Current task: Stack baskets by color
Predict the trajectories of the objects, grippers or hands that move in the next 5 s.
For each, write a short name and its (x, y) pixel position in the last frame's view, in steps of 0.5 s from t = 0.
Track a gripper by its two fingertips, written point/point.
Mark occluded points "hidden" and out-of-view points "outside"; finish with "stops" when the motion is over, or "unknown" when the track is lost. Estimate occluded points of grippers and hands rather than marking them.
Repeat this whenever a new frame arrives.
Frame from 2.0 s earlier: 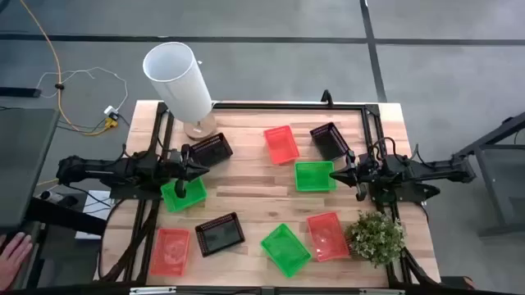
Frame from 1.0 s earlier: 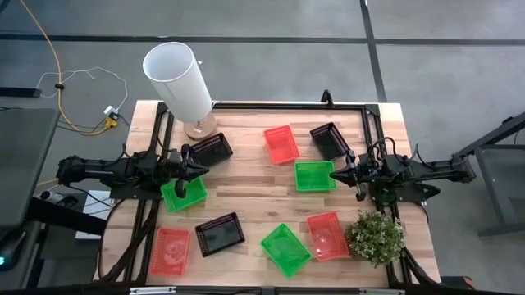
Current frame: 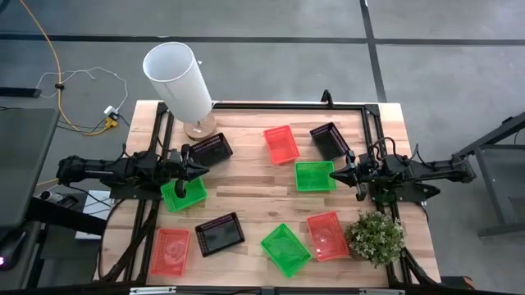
robot's left gripper: (209, 171)/(209, 171) (209, 171)/(209, 171) (209, 171)/(209, 171) (209, 171)/(209, 171) (209, 171)/(209, 171) (209, 171)/(209, 171) (207, 162)/(207, 162) (199, 149)/(199, 149) (210, 166)/(210, 167) (206, 179)/(207, 183) (187, 194)/(190, 200)
robot's right gripper: (329, 176)/(329, 176) (329, 176)/(329, 176) (329, 176)/(329, 176) (329, 176)/(329, 176) (348, 140)/(348, 140) (346, 141)/(346, 141) (324, 151)/(324, 151) stops

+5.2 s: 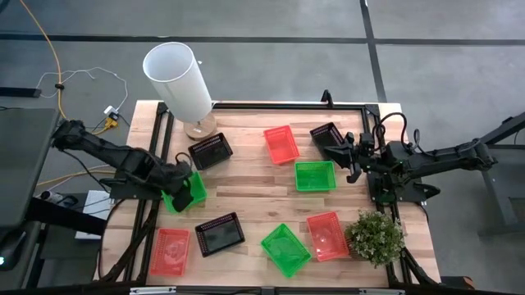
green plastic basket: (184, 193) (184, 193) (184, 193) (187, 191) (205, 183) (219, 162) (230, 145) (248, 151) (293, 161) (300, 166) (307, 170)
robot's left gripper: (190, 192)/(193, 199) (191, 191)/(193, 201) (192, 197)/(195, 205) (193, 200)/(194, 202) (208, 201)/(208, 201) (225, 151)/(225, 151) (227, 152)/(227, 152) (251, 162)/(251, 162) (300, 180)/(300, 180) (314, 176)/(314, 176) (311, 184)/(311, 184)
robot's right gripper: (323, 149)/(323, 149) (322, 150)/(322, 150) (321, 151)/(321, 151) (320, 151)/(320, 151) (321, 151)/(321, 151) (323, 147)/(323, 147) (315, 154)/(315, 154) (323, 144)/(323, 144) (344, 127)/(344, 127) stops

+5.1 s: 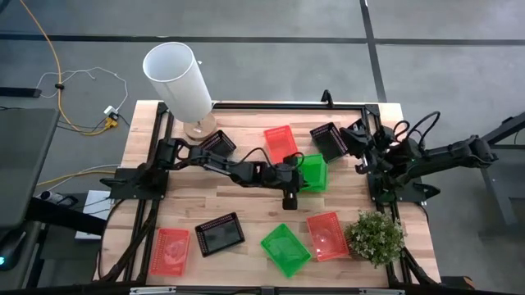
green plastic basket: (308, 171) (300, 174) (295, 177) stops
green plastic basket: (308, 176) (297, 178) stops
robot's left gripper: (308, 184)/(308, 184) (299, 187)/(299, 187) (294, 188)/(293, 192) (285, 165)/(285, 176) (244, 148)/(243, 159) (217, 152)/(216, 161) (214, 162)/(214, 162) (211, 155)/(211, 155) stops
robot's right gripper: (340, 129)/(340, 129) (335, 132)/(335, 132) (334, 132)/(334, 132) (331, 134)/(331, 134) (326, 141)/(326, 141) (316, 157)/(316, 157) (314, 158)/(314, 158) (311, 159)/(311, 159) (296, 197)/(296, 197) (293, 230)/(296, 225) (292, 238)/(299, 231)

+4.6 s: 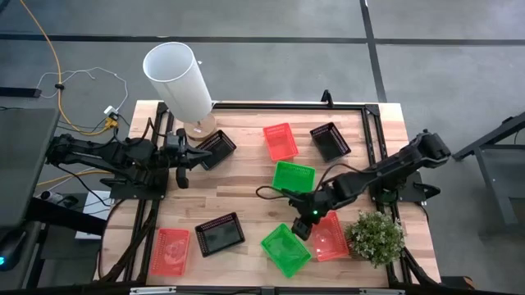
green plastic basket: (285, 250) (285, 250) (285, 250) (288, 249) (289, 231) (282, 200) (286, 179) (291, 174) (295, 172) (299, 176) (304, 181)
robot's right gripper: (293, 233)/(297, 227) (292, 237)/(298, 230) (292, 239)/(298, 232) (295, 237)/(295, 236) (292, 218)/(292, 218) (287, 180)/(287, 180) (296, 163)/(296, 163) (296, 158)/(296, 158) (298, 158)/(298, 158) (300, 168)/(300, 168) (301, 170)/(301, 170)

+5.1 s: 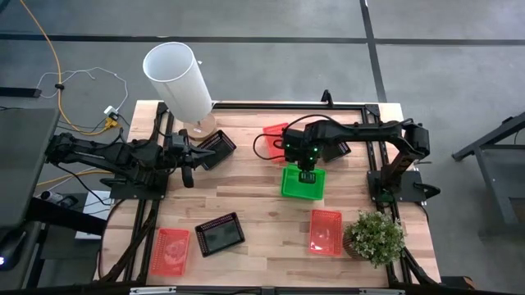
robot's left gripper: (215, 153)/(215, 153) (215, 154)/(215, 154) (215, 155)/(215, 155) (215, 155)/(215, 155) (215, 154)/(215, 154) (215, 154)/(215, 154) (215, 154)/(215, 154) (215, 154)/(215, 154) (213, 155)/(213, 156) (192, 197)/(190, 208) (175, 223)/(172, 234)
robot's right gripper: (301, 170)/(301, 170) (304, 173)/(304, 164) (303, 168)/(305, 160) (302, 163)/(302, 154) (302, 159)/(302, 158) (302, 159)/(302, 159) (302, 161)/(302, 161) stops

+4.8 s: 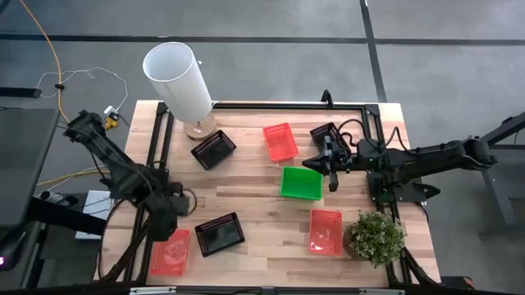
red plastic basket: (170, 252) (170, 252) (170, 252) (188, 234) (218, 200) (246, 163) (252, 158) (266, 148) (280, 135) (276, 140) (276, 143)
robot's left gripper: (179, 216)/(176, 227) (175, 223)/(172, 234) (176, 228)/(175, 233) (168, 239)/(168, 239) (215, 170)/(215, 170) (234, 146)/(234, 146) (234, 148)/(234, 148) (251, 131)/(251, 131) (271, 118)/(271, 118) (271, 125)/(271, 125) (270, 126)/(270, 128)
robot's right gripper: (302, 163)/(302, 163) (302, 164)/(302, 164) (302, 164)/(302, 164) (302, 164)/(302, 164) (305, 156)/(305, 156) (308, 155)/(308, 155) stops

